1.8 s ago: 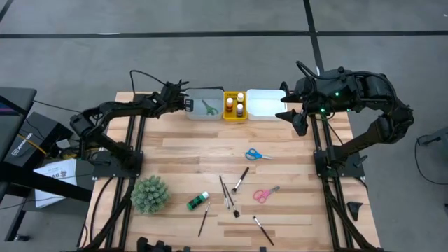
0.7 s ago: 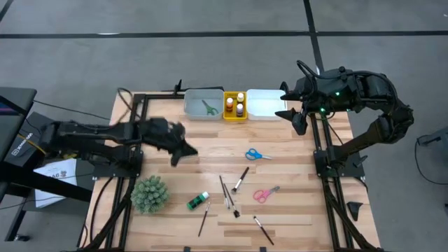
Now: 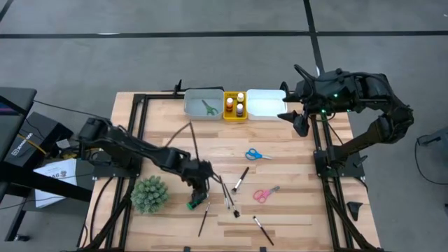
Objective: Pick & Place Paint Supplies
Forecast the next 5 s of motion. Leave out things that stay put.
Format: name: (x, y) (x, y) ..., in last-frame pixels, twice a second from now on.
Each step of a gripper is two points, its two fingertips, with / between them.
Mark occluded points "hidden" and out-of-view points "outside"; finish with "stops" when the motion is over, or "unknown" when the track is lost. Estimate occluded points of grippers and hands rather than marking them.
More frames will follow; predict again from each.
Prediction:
robot's left gripper: (205, 185)/(207, 193) (203, 187)/(205, 195) (204, 190)/(206, 198) (203, 190)/(205, 196) (192, 187)/(198, 191) (194, 191)/(201, 195) (193, 190)/(199, 196) (195, 189)/(199, 193) (199, 187)/(202, 189) (220, 153)/(223, 155) (227, 143)/(230, 146)
robot's right gripper: (278, 115)/(283, 101) (280, 117)/(284, 102) (280, 114)/(285, 99) (280, 114)/(285, 99) (280, 114)/(285, 99) (280, 115)/(284, 100) (282, 117)/(285, 101) (285, 117)/(287, 100) (290, 115)/(292, 99) stops

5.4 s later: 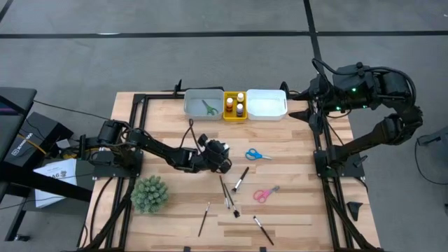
green paint bottle with white cap: (225, 150) (225, 153) (225, 153) (225, 153) (225, 153) (225, 153) (226, 151) (226, 149) (228, 140) hidden hidden
robot's left gripper: (225, 145)/(228, 148) (223, 144)/(230, 152) (222, 147)/(226, 157) (225, 146)/(226, 156) (226, 146)/(226, 156) (226, 147)/(226, 157) (227, 147)/(227, 157) (227, 149)/(227, 154) (228, 134)/(230, 138) (230, 111)/(233, 114) (230, 105)/(235, 107)

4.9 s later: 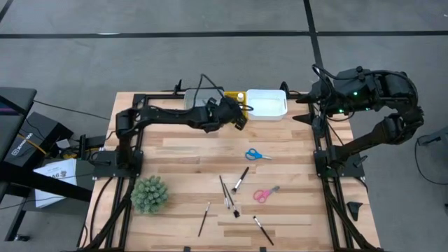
robot's left gripper: (231, 106)/(235, 108) (227, 103)/(231, 105) (228, 105)/(233, 107) (227, 105)/(232, 107) (226, 109)/(230, 110) (226, 108)/(232, 110) (226, 101)/(233, 104) (236, 108)/(240, 115) (221, 134)/(221, 141) (216, 130)/(217, 137) (215, 126)/(217, 133)
robot's right gripper: (293, 117)/(296, 102) (293, 117)/(296, 102) (293, 118)/(296, 102) (293, 118)/(296, 102) (293, 118)/(296, 103) (293, 118)/(296, 103) (293, 118)/(296, 102) (291, 117)/(294, 102) (283, 120)/(288, 106) (282, 122)/(286, 107) (259, 143)/(258, 127)

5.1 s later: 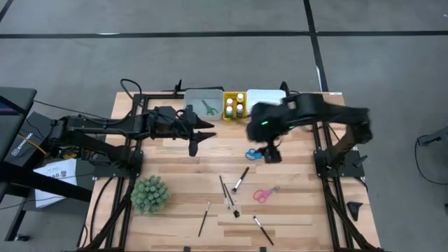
robot's left gripper: (215, 127)/(216, 133) (191, 143)/(192, 150) (177, 147)/(178, 154) stops
robot's right gripper: (255, 152)/(251, 137) (254, 179)/(249, 166) (240, 188)/(235, 175) (238, 200)/(232, 188) (236, 196)/(229, 185) (238, 194)/(231, 185) (237, 194)/(232, 188) (235, 194)/(231, 189) (235, 194)/(232, 191) stops

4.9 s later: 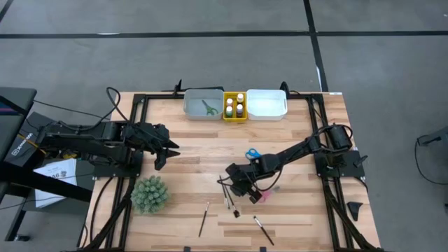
thick black paintbrush: hidden (237, 172) (246, 154) (265, 132) (278, 110) (277, 95) (273, 89) (272, 99) (268, 105) stops
robot's left gripper: (179, 148)/(180, 153) (180, 147)/(181, 153) (184, 147)/(185, 153) (188, 148)/(189, 154) (189, 141)/(190, 146) (189, 133)/(191, 138) (188, 130)/(191, 135) stops
robot's right gripper: (234, 192)/(234, 192) (231, 185)/(231, 185) (234, 164)/(234, 164) (256, 141)/(256, 141) (266, 114)/(266, 114) (264, 95)/(264, 95) (259, 88)/(259, 88) (257, 98)/(257, 98) (256, 105)/(256, 105) stops

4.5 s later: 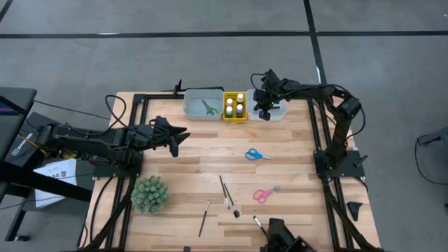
robot's left gripper: (187, 129)/(190, 133) (187, 129)/(190, 133) (187, 129)/(190, 133) (187, 129)/(190, 133) (187, 129)/(190, 133) (187, 129)/(190, 133) (189, 134)/(191, 139) (190, 137)/(192, 142) stops
robot's right gripper: (255, 108)/(255, 108) (254, 107)/(254, 107) (254, 107)/(255, 106) (255, 100)/(255, 98) (264, 97)/(265, 95) (264, 119)/(264, 117) (265, 161)/(265, 159) (269, 191)/(269, 188) (263, 195)/(263, 192) (258, 196)/(258, 193) (258, 192)/(258, 189)

